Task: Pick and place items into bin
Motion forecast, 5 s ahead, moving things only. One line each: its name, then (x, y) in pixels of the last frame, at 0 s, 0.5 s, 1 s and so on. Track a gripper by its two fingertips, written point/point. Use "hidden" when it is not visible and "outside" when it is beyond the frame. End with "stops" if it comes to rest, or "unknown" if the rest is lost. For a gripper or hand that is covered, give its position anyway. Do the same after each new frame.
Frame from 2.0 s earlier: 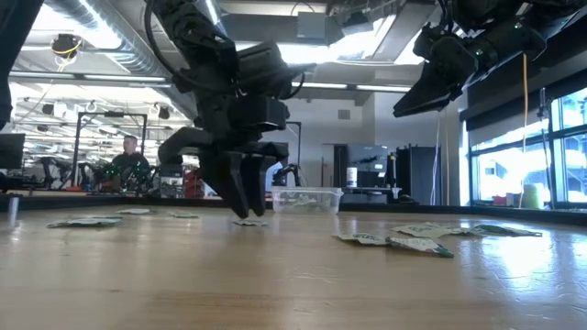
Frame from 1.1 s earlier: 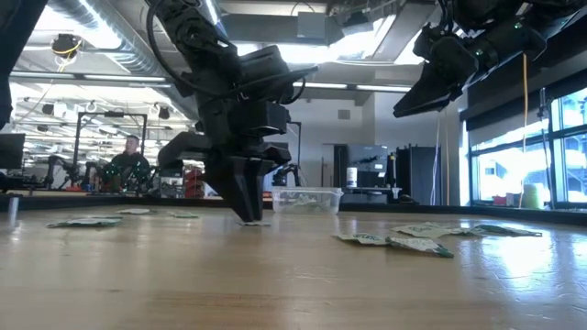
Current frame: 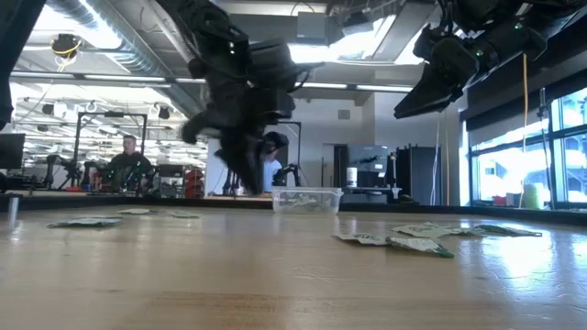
green and white packet: (258, 195) (299, 149) (296, 178) (303, 198) stops
green and white packet: (136, 212) (136, 212) (136, 212) (136, 212) (136, 212) (136, 212) (136, 212) (136, 211) (149, 201) (220, 156) (293, 139)
robot's left gripper: (259, 191)/(258, 191) (299, 148)/(299, 148) (297, 176)/(297, 176) (295, 180)/(296, 180) (264, 147)/(261, 146) (195, 151)/(192, 149) (138, 193)/(135, 193) (130, 209)/(128, 211) (134, 208)/(133, 208) (228, 151)/(228, 151) (297, 140)/(297, 140)

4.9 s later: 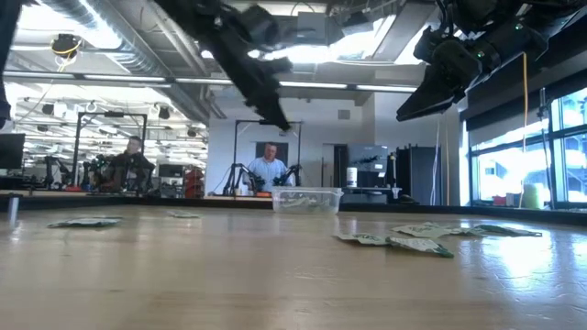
green and white packet: (292, 129) (300, 180) (303, 197) stops
green and white packet: (184, 215) (184, 215) (184, 215) (184, 215) (185, 215) (186, 215) (186, 215) (188, 215) (191, 214) (261, 152) (306, 138)
robot's left gripper: (287, 130)/(287, 130) (300, 183)/(300, 183) (291, 172)/(293, 173) (231, 139)/(227, 137) (196, 188)/(189, 188) (199, 196)/(192, 197) (196, 211)/(191, 212) (190, 220)/(188, 220) (194, 215)/(194, 215) (265, 156)/(265, 156) (309, 139)/(309, 139)

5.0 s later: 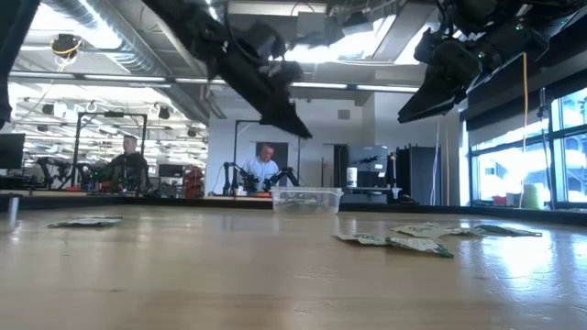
green and white packet: (306, 138) (307, 177) (307, 200) stops
green and white packet: (86, 223) (86, 223) (86, 223) (86, 223) (86, 223) (86, 223) (86, 221) (89, 213) (137, 192) (243, 158) (286, 171)
robot's left gripper: (309, 139)/(309, 139) (299, 177)/(300, 177) (298, 142)/(298, 143) (252, 121)/(248, 119) (149, 140)/(141, 138) (88, 194)/(78, 194) (75, 217)/(65, 219) (75, 219)/(74, 219) (142, 169)/(142, 169) (273, 121)/(273, 121) (276, 179)/(276, 179)

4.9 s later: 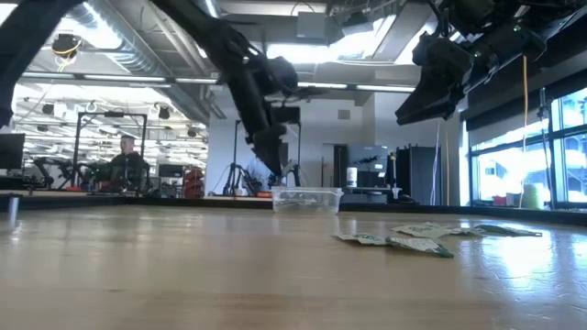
green and white packet: (286, 171) (287, 172) (289, 174) (291, 183) (293, 193) (295, 200) stops
robot's left gripper: (277, 175)/(277, 175) (280, 179)/(280, 179) (280, 181)/(280, 181) (277, 186)/(277, 186) (281, 163)/(281, 164) (237, 80)/(234, 78) (108, 78)/(93, 70) outside outside outside (90, 140)/(89, 139)
robot's right gripper: (396, 116)/(398, 123) (398, 118)/(399, 124) (398, 118)/(399, 125) (398, 118)/(399, 125) (401, 122)/(403, 128) stops

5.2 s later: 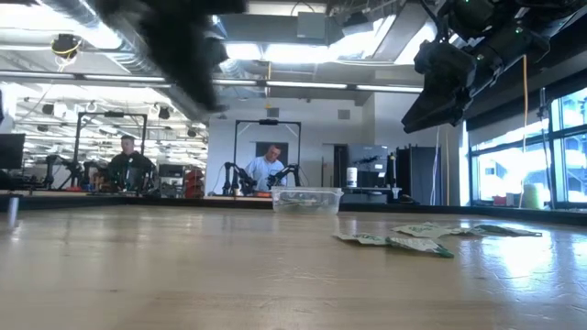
green and white packet: (210, 112) (288, 141) (294, 172) (298, 193) (299, 199) stops
green and white packet: (506, 231) (506, 231) (506, 231) (506, 231) (506, 231) (506, 231) (506, 231) (507, 230) (507, 229) (468, 195) (378, 135)
robot's left gripper: (212, 110)/(211, 109) (289, 138)/(289, 138) (296, 178)/(297, 178) (292, 168)/(293, 168) (273, 87)/(273, 85) (251, 70)/(250, 67) (248, 72)/(247, 69) (247, 75)/(246, 72) (247, 75)/(246, 72) (247, 77)/(246, 74) (246, 80)/(245, 77)
robot's right gripper: (403, 124)/(405, 131) (402, 122)/(403, 129) (403, 124)/(404, 130) (404, 122)/(404, 128) (448, 113)/(446, 119) (496, 165)/(497, 170) (505, 205)/(510, 205) (508, 230)/(512, 228) (511, 233)/(514, 232) (497, 204)/(497, 204) (351, 109)/(351, 109)

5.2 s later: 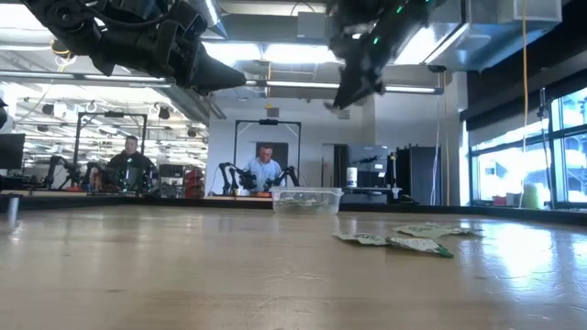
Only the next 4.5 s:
green and white packet: (337, 110) (320, 175) (316, 194) stops
green and white packet: (433, 227) (433, 227) (433, 227) (433, 227) (433, 227) (434, 228) (435, 228) (383, 177) (322, 139) (315, 171)
robot's right gripper: (334, 111)/(334, 111) (320, 175)/(320, 176) (319, 182)/(322, 182) (370, 141)/(373, 144) (411, 186)/(415, 187) (433, 218)/(432, 216) (438, 230)/(438, 229) (384, 178)/(384, 178) (310, 113)/(311, 113) (317, 181)/(317, 181)

